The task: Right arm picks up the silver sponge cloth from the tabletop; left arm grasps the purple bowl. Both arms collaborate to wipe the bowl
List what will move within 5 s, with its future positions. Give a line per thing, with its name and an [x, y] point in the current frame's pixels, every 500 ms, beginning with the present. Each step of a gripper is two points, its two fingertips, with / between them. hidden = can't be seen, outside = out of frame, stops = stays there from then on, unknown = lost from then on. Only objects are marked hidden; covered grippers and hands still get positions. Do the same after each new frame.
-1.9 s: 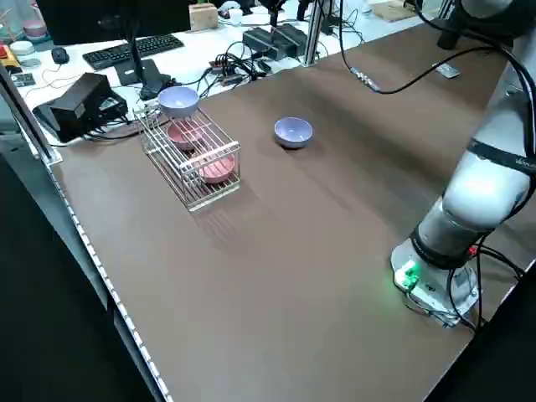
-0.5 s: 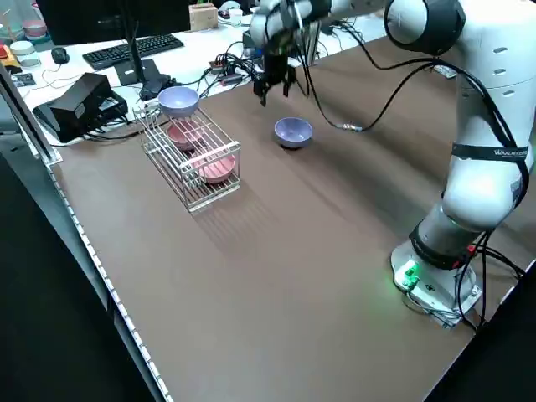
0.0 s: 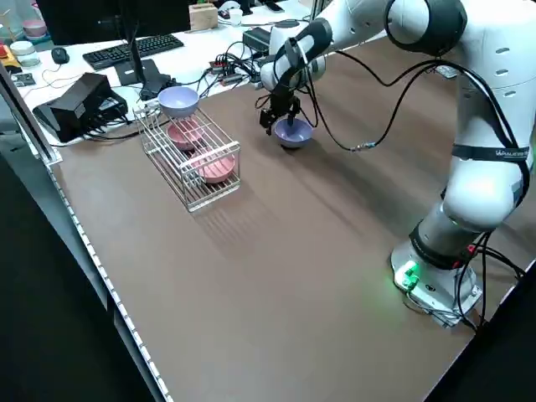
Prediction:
purple bowl: [293, 133] [293, 133] [293, 133] [300, 127] [319, 110] [344, 96] [383, 92] [396, 91] [399, 92] stops
silver sponge cloth: [446, 70] [446, 70] [446, 70] [446, 70] [446, 70] [446, 70] [446, 70] hidden hidden hidden [404, 91]
left gripper: [269, 134]/[291, 125] [272, 136]/[287, 129] [276, 137]/[284, 133] [285, 132]/[288, 130] [304, 114]/[307, 112] [330, 101]/[333, 100] [369, 99]/[372, 97] [383, 99]/[385, 96] [387, 99]/[390, 97] stops
right gripper: outside outside outside outside outside [442, 57]/[457, 58] [443, 68]/[453, 70] [437, 64]/[444, 66] [428, 58]/[432, 59] [415, 74]/[419, 75] [402, 90]/[406, 90]

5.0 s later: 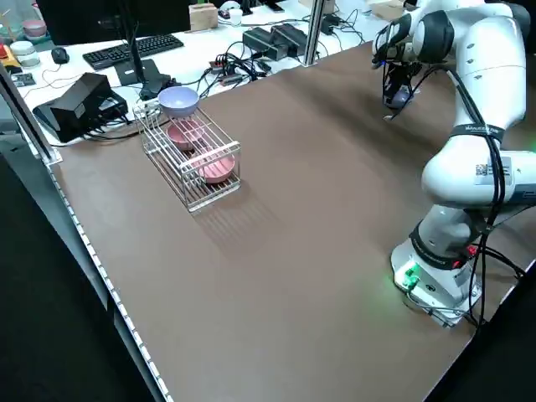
purple bowl: [399, 96] [399, 96] [399, 96] [399, 96] [399, 96] [399, 96] [399, 96] [397, 96] [390, 93] [366, 88] [333, 97]
silver sponge cloth: [404, 91] [401, 95] [400, 95] [400, 95] [400, 95] [400, 95] [405, 92] [416, 86] hidden hidden hidden
left gripper: [388, 103]/[390, 100] [388, 103]/[390, 100] [388, 103]/[390, 100] [388, 103]/[390, 100] [388, 103]/[390, 100] [388, 103]/[390, 100] [387, 103]/[390, 100] [386, 102]/[389, 100] [380, 98]/[383, 96] [355, 91]/[358, 89] [319, 98]/[321, 96]
right gripper: [402, 90]/[406, 90] [399, 92]/[403, 93] [399, 92]/[403, 93] [399, 91]/[403, 92] [399, 91]/[403, 91] [398, 92]/[402, 93] [403, 89]/[407, 90] [412, 83]/[416, 84] [433, 69]/[438, 70] [452, 64]/[456, 65] [452, 71]/[461, 73]

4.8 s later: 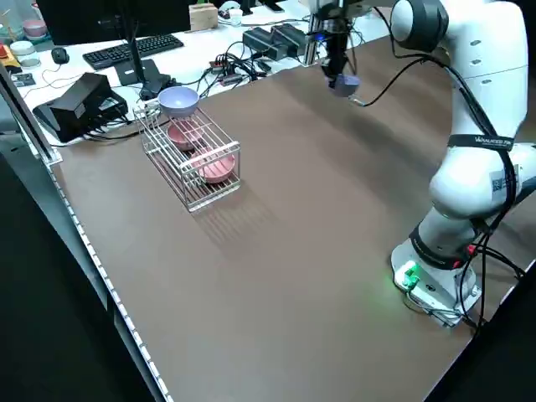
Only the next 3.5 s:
purple bowl: [344, 85] [316, 114] [302, 123] [294, 128] [293, 129] stops
left gripper: [331, 87]/[333, 85] [300, 115]/[304, 112] [285, 122]/[288, 120] [278, 115]/[284, 112] [286, 82]/[299, 78] [293, 48]/[314, 43] [298, 28]/[322, 22] [300, 18]/[324, 12]
right gripper: [454, 72]/[458, 73] [449, 70]/[464, 74] [447, 51]/[465, 54] [446, 37]/[465, 40] outside outside outside outside

